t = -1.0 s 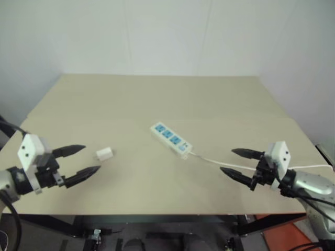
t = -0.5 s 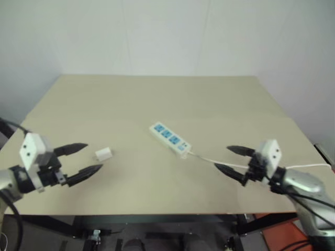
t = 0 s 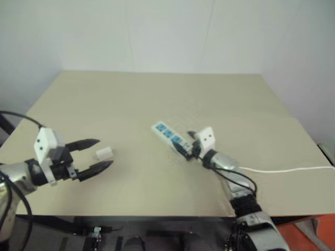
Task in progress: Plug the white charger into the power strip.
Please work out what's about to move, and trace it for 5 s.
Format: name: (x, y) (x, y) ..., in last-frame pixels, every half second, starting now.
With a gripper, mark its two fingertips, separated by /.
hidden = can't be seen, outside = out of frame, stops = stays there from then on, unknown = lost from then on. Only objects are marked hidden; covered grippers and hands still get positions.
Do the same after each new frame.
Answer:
white power strip with blue sockets: (171, 140) (169, 140) (166, 140) (162, 143) (155, 172) (152, 177) (152, 177) (152, 177) (152, 178) (151, 179) (150, 180)
white charger: (104, 154) (102, 155) (98, 156) (98, 156) (98, 156) (95, 156) (95, 156) (95, 156) (120, 151) (150, 144) (162, 149)
left gripper: (100, 141)/(114, 161) (100, 140)/(113, 161) (99, 138)/(113, 159) (97, 126)/(110, 148) (101, 116)/(107, 135) (96, 135)/(106, 150) (95, 142)/(105, 157) (96, 149)/(106, 164) (122, 144)/(129, 156) (154, 136)/(158, 146) (167, 141)/(169, 151)
right gripper: (187, 132)/(172, 141) (181, 133)/(167, 143) (178, 137)/(165, 147) (175, 143)/(163, 154) (171, 163)/(167, 184) (168, 165)/(164, 187) (168, 165)/(164, 187) (168, 165)/(164, 187) (167, 166)/(164, 188) (167, 167)/(163, 189) (166, 168)/(162, 190)

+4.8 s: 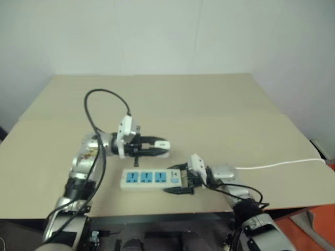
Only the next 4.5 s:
white charger: (162, 149) (162, 149) (160, 163) (159, 172) (159, 174) (158, 176) (156, 178) (156, 179) (161, 179) (165, 176)
left gripper: (167, 140)/(169, 151) (167, 141)/(169, 152) (165, 156)/(167, 166) (164, 166)/(166, 175) (164, 168)/(165, 178) (163, 170)/(164, 180) (161, 172)/(162, 182) (156, 161)/(158, 182) (122, 120)/(126, 143) (97, 142)/(104, 165)
right gripper: (166, 168)/(163, 190) (164, 168)/(161, 191) (163, 168)/(160, 191) (163, 168)/(160, 191) (163, 168)/(160, 191) (163, 169)/(160, 191) (163, 170)/(159, 192) (163, 170)/(160, 192) (170, 170)/(167, 194) (230, 159)/(228, 184)

